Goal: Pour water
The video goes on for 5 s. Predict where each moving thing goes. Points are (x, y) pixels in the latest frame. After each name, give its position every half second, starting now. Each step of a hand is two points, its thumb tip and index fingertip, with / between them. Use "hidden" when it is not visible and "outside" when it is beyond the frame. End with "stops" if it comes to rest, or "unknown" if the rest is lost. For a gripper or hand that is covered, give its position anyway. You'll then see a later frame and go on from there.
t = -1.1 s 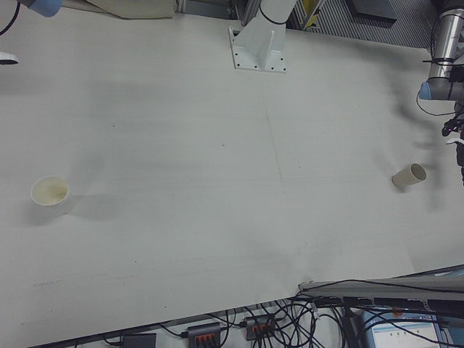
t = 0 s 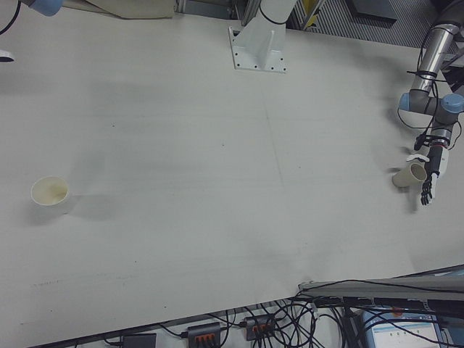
white paper cup: (53, 195) (53, 195) (53, 195) (53, 195) (53, 195) (55, 194) (63, 190) (72, 186) (92, 175) (163, 152) (267, 124)
left robot hand: (14, 59)/(0, 96) (14, 65)/(0, 103) (14, 72)/(0, 111) (17, 95)/(0, 136) (23, 136)/(0, 179) (32, 169)/(6, 213) (53, 169)/(39, 208) (74, 168)/(71, 203) (99, 155)/(102, 195) (168, 127)/(177, 176) (272, 101)/(290, 152)
right robot hand: (407, 160)/(431, 201) (407, 163)/(423, 194) (408, 165)/(416, 188) (408, 167)/(413, 184) (409, 166)/(415, 184) (410, 166)/(416, 184) (410, 165)/(416, 183) (410, 164)/(416, 182) (410, 159)/(416, 179) outside outside

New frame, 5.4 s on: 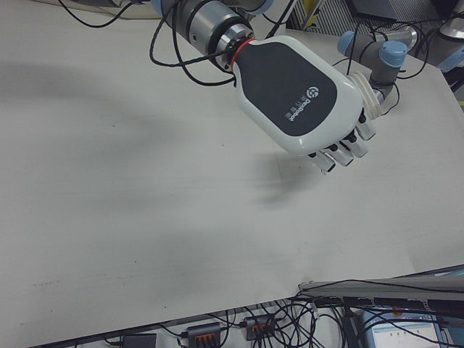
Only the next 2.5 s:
white paper cup: (344, 104) (327, 110) (311, 117) (245, 138) (127, 176) (32, 197)
beige paper cup: hidden hidden hidden (374, 147) (412, 146) (434, 146)
left robot hand: (349, 81)/(373, 133) (332, 90)/(353, 136) (315, 99)/(332, 139) (254, 121)/(262, 160) (147, 156)/(140, 199) (50, 180)/(37, 222)
right robot hand: outside outside outside (366, 135)/(373, 156) (407, 135)/(415, 154) (428, 137)/(438, 153)

